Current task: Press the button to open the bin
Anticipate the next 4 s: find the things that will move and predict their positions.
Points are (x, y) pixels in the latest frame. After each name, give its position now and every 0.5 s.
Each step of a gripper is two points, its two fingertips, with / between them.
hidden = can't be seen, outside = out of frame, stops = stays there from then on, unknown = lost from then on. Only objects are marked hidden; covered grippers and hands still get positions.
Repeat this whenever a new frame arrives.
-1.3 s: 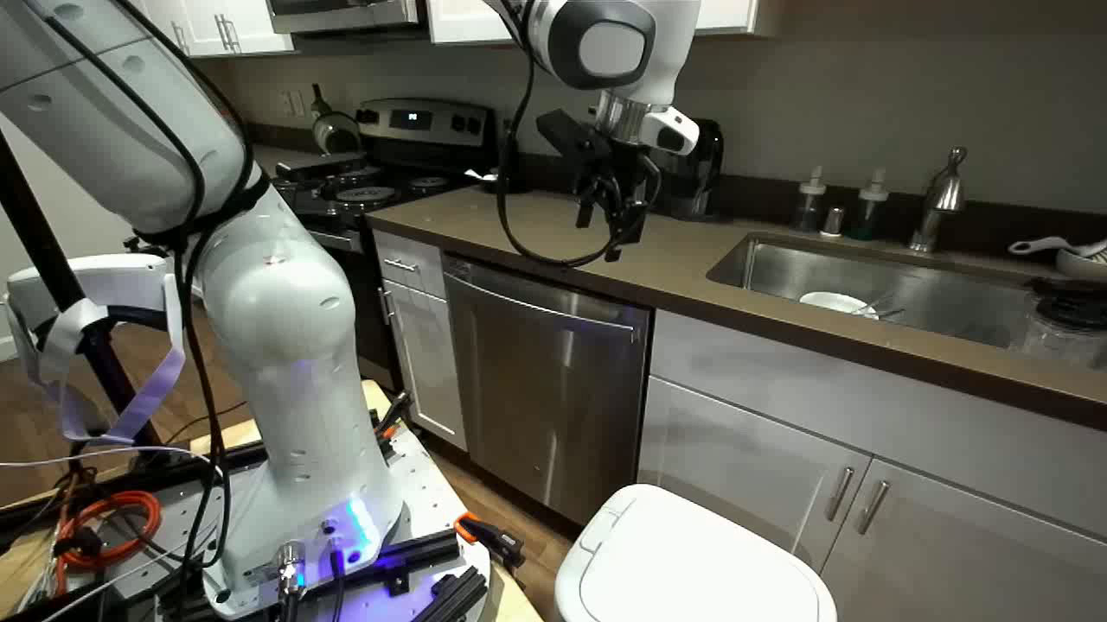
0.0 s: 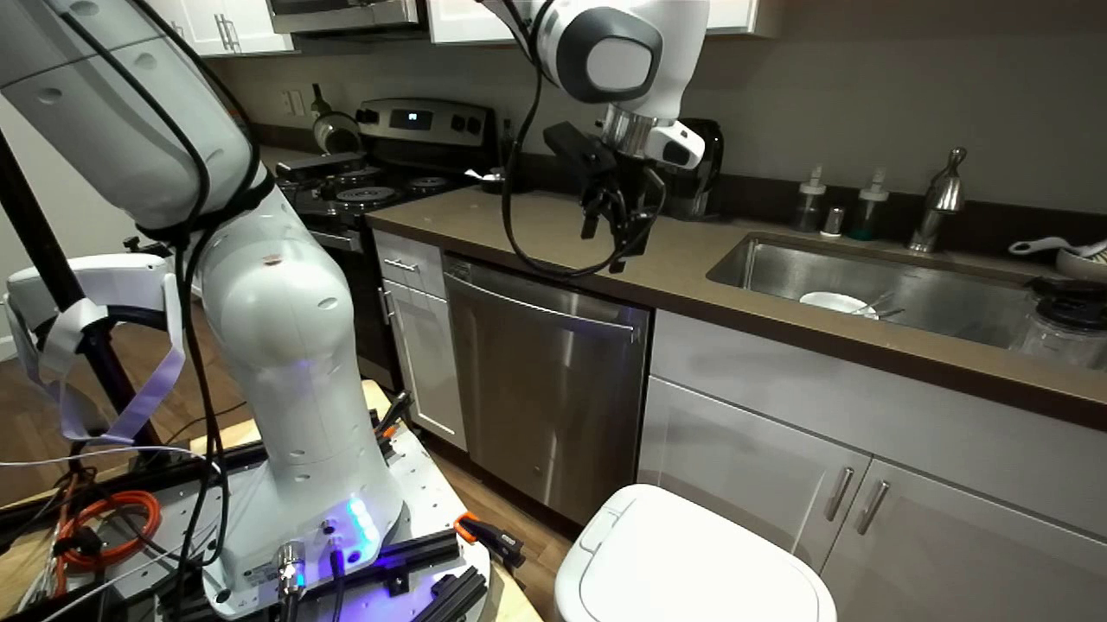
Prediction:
white bin lid: (701, 572) (701, 572) (701, 572) (701, 572) (701, 572) (701, 572) (701, 572) (792, 572) (837, 570)
black robot gripper: (614, 273)/(623, 268) (635, 332)/(643, 327) (644, 398)/(651, 393) (621, 455)/(628, 450) (610, 488)/(617, 483) (599, 505)/(606, 499) (591, 519)/(598, 514) (590, 523)/(597, 518) (581, 507)/(588, 501)

